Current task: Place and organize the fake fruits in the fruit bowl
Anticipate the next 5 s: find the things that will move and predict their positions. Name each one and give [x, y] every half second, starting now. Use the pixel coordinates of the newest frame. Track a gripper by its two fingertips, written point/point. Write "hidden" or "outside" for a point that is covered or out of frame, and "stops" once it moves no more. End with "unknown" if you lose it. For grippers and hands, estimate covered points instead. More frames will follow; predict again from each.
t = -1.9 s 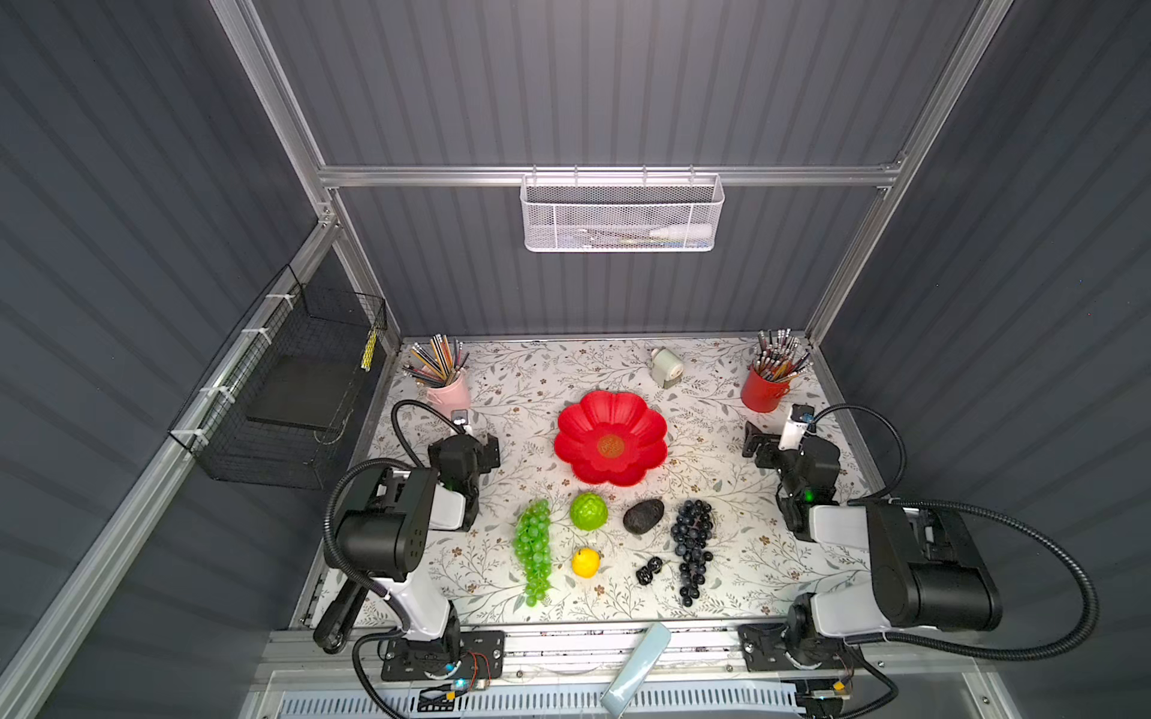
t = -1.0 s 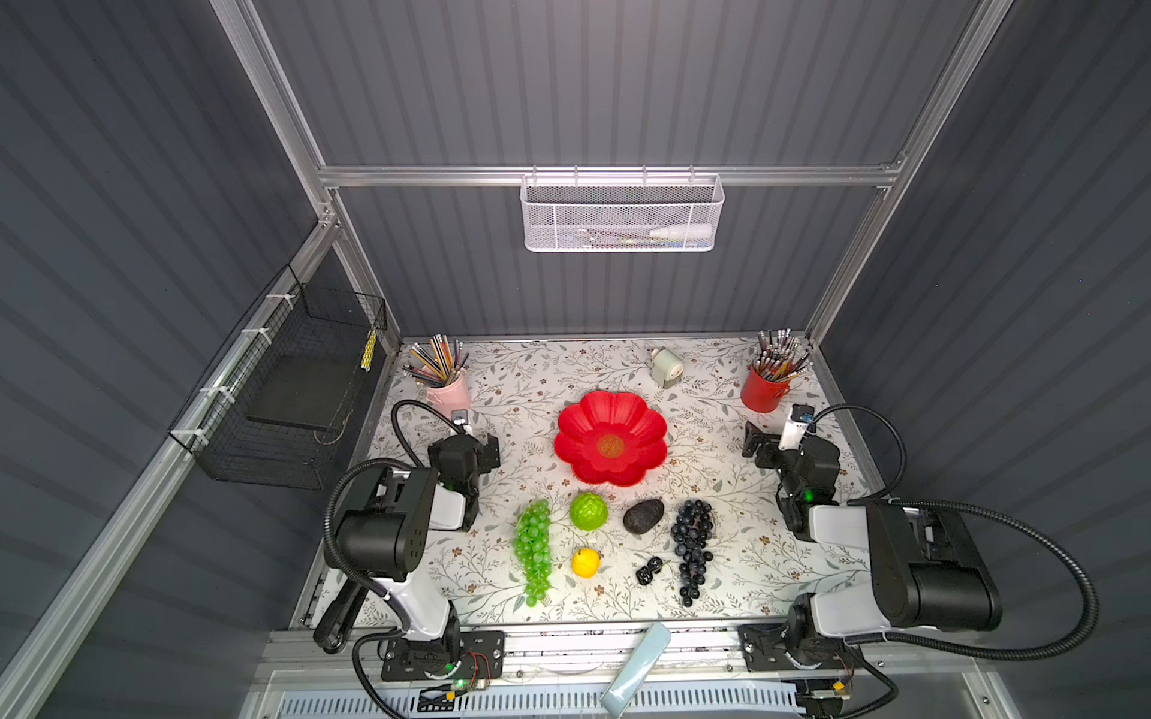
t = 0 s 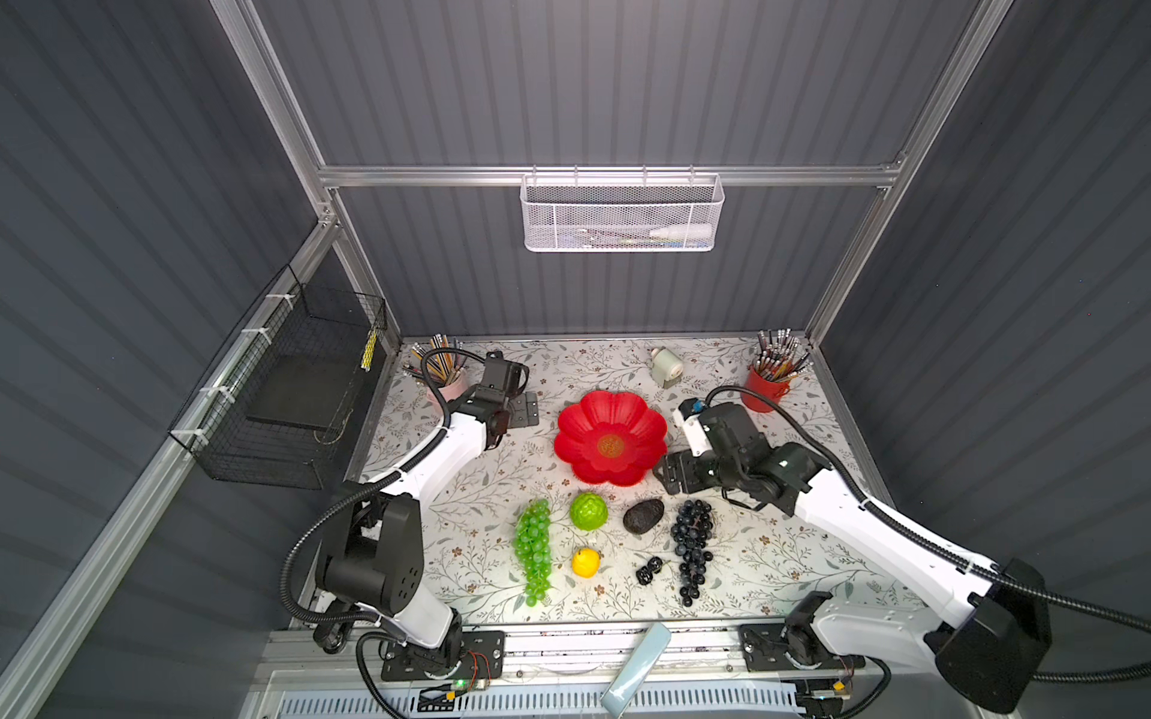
dark avocado: [644, 516] [644, 516] [644, 516] [644, 517] [644, 518] [646, 505] [637, 441] [629, 427] stops
robot's right gripper: [655, 471]/[690, 462] [633, 512]/[667, 507] [625, 520]/[659, 515] [619, 516]/[653, 511] [624, 521]/[649, 516] [637, 516]/[659, 512] [630, 438]/[650, 433] [613, 428]/[631, 420] [615, 435]/[632, 426] [613, 436]/[633, 427] [609, 428]/[636, 414]

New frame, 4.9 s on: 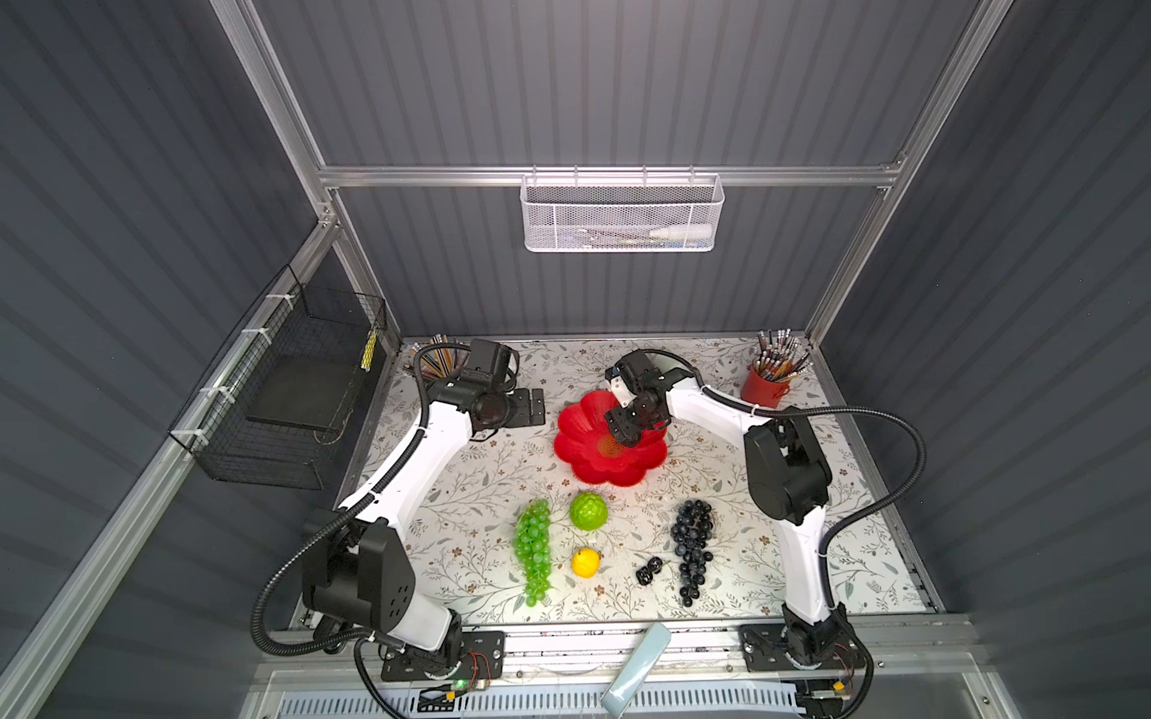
round green fruit: [588, 510] [588, 510] [588, 510] [588, 510] [587, 502] [583, 458] [588, 427] [595, 426] stops
robot's left gripper: [500, 412]/[544, 408] [553, 449]/[594, 456] [568, 495]/[609, 511] [572, 507]/[607, 521] [574, 509]/[604, 520] [568, 452]/[600, 458] [578, 429]/[606, 433] [586, 421]/[613, 424] [586, 421]/[618, 425] [584, 405]/[620, 410] [566, 427]/[601, 435]
robot's right gripper: [609, 432]/[635, 419] [625, 416]/[658, 402] [638, 433]/[673, 424] [644, 429]/[680, 421] [643, 431]/[679, 424] [648, 440]/[682, 433] stops

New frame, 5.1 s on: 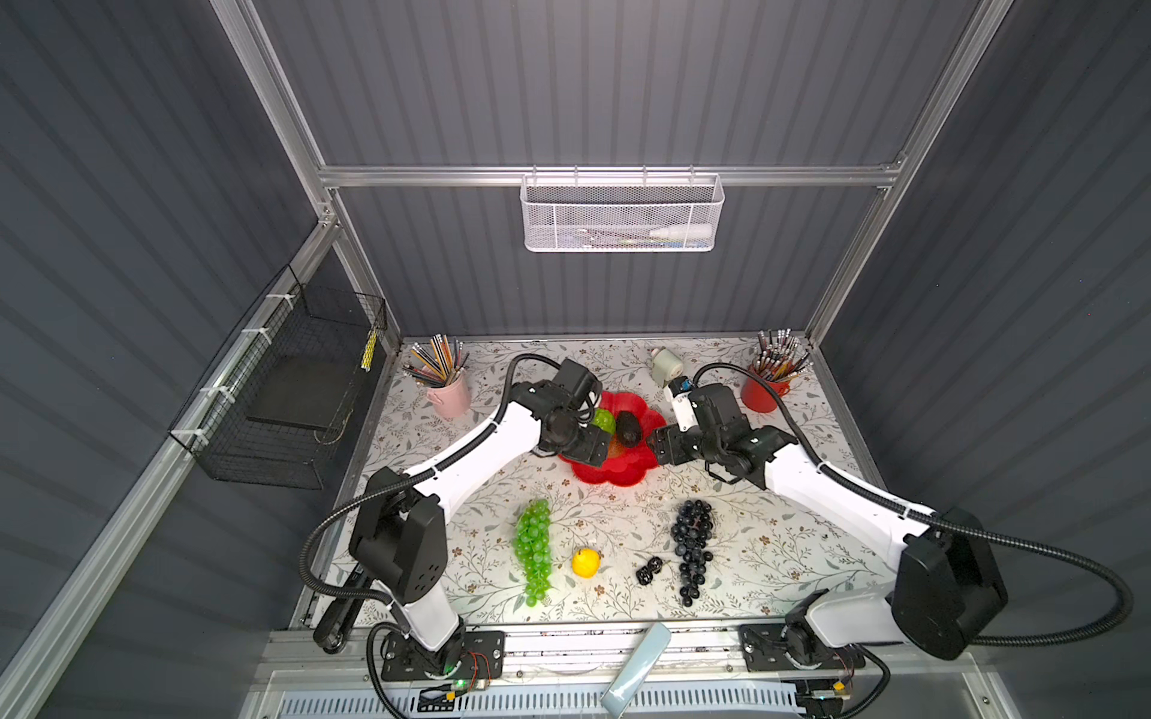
yellow lemon: [586, 563] [586, 563] [586, 563] [583, 563] hidden [611, 455] stops
robot's left gripper: [570, 443]/[606, 455] [577, 528]/[612, 547] [569, 551]/[600, 569] [576, 556]/[597, 567] [602, 512]/[622, 522] [606, 440]/[626, 444] [605, 446]/[624, 450] [602, 443]/[631, 448] [591, 427]/[623, 432] [540, 464]/[565, 467] [524, 502]/[541, 503]

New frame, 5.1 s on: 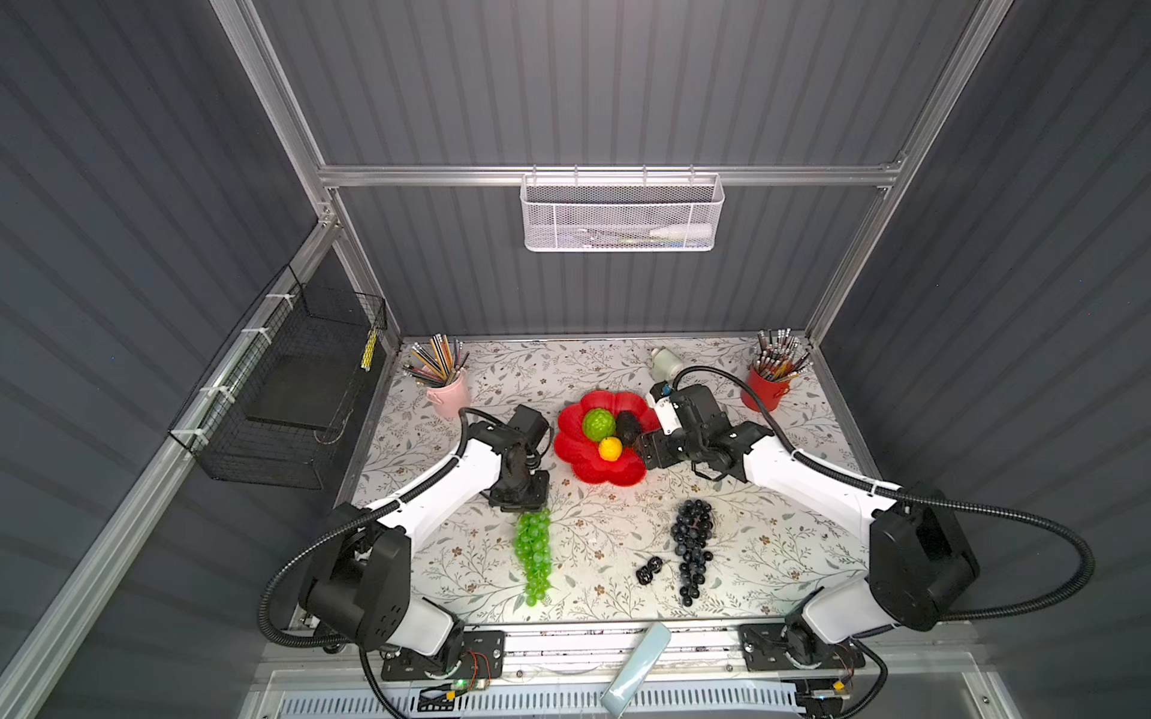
green grape bunch: [534, 548] [534, 548] [534, 548] [534, 548] [534, 548] [534, 547] [543, 457] [573, 431] [585, 439] [592, 447] [594, 453]
robot's left gripper: [526, 507]/[540, 507] [534, 506]/[537, 506] [512, 508]/[536, 508] [515, 509]/[534, 508] [526, 509]/[531, 508] [527, 507]/[528, 507] [537, 442]/[537, 442] [571, 398]/[571, 398] [587, 407]/[587, 407] [598, 419]/[598, 419] [596, 427]/[596, 427]

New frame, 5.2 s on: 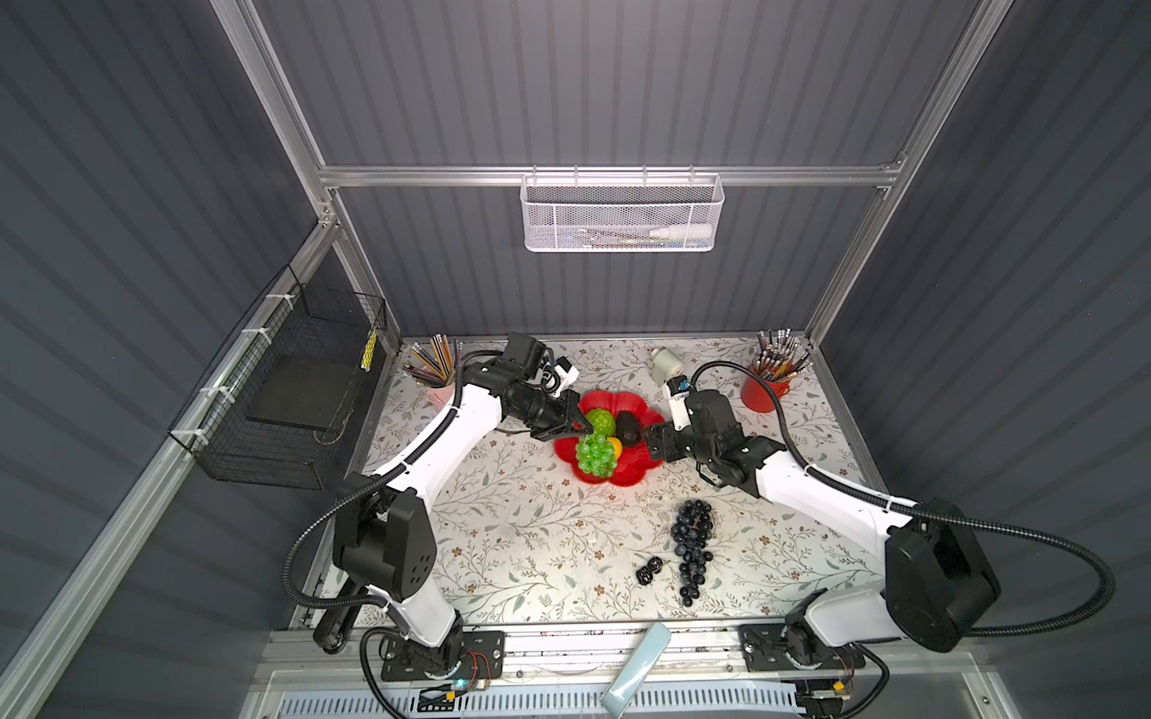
robot's left gripper: [592, 429]/[592, 428] [580, 427]/[580, 427] [583, 422]/[587, 421] [567, 419]/[590, 414] [536, 404]/[566, 400] [537, 426]/[566, 421] stops
robot's right gripper: [642, 433]/[674, 425] [640, 436]/[672, 427] [639, 437]/[671, 428] [648, 441]/[681, 432] [679, 487]/[714, 483] [696, 519]/[726, 521] [699, 520]/[716, 522] [715, 508]/[725, 513] [707, 525]/[715, 529] [702, 514]/[709, 518] [701, 508]/[702, 509]

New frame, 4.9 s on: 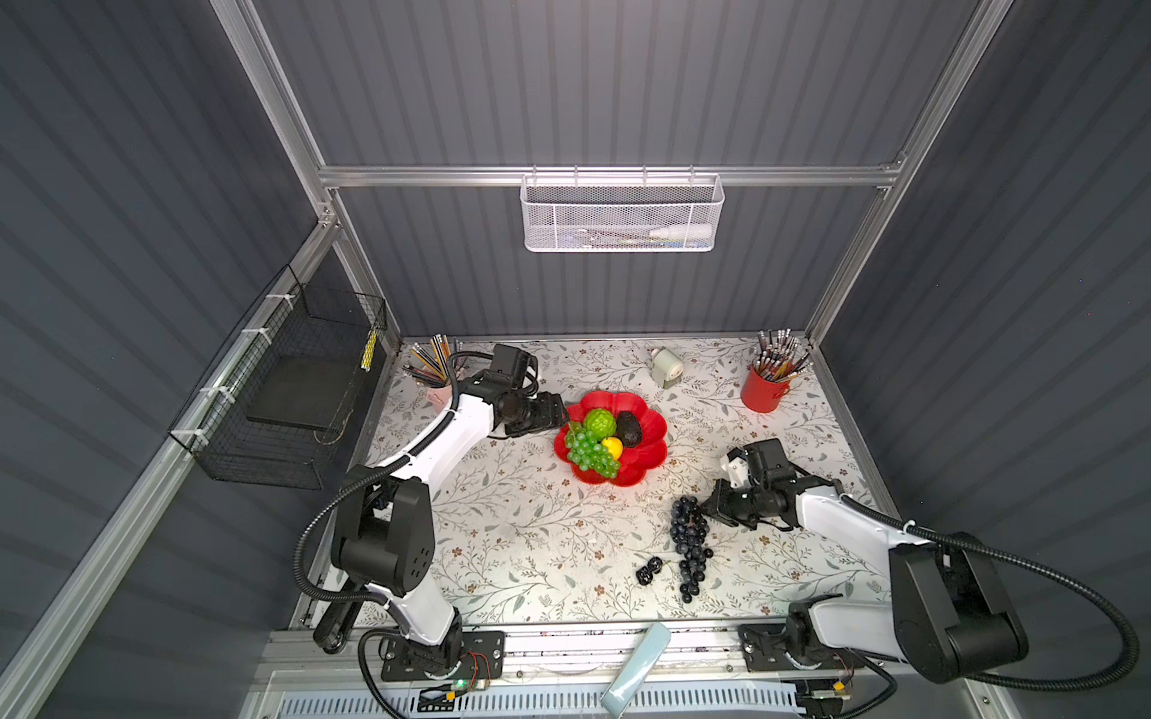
black grape bunch: [691, 543] [695, 538] [707, 482] [674, 443] [636, 423] [631, 434] [627, 445] [628, 441] [637, 440] stops
robot's right gripper: [701, 510]/[702, 510] [713, 492]/[714, 492] [718, 456]/[719, 456] [697, 403]/[698, 403] [652, 400]/[652, 400] [636, 409]/[636, 409] [627, 411]/[628, 411] [643, 414]/[644, 414] [644, 414]/[645, 414] [638, 409]/[638, 409] [630, 403]/[641, 403]

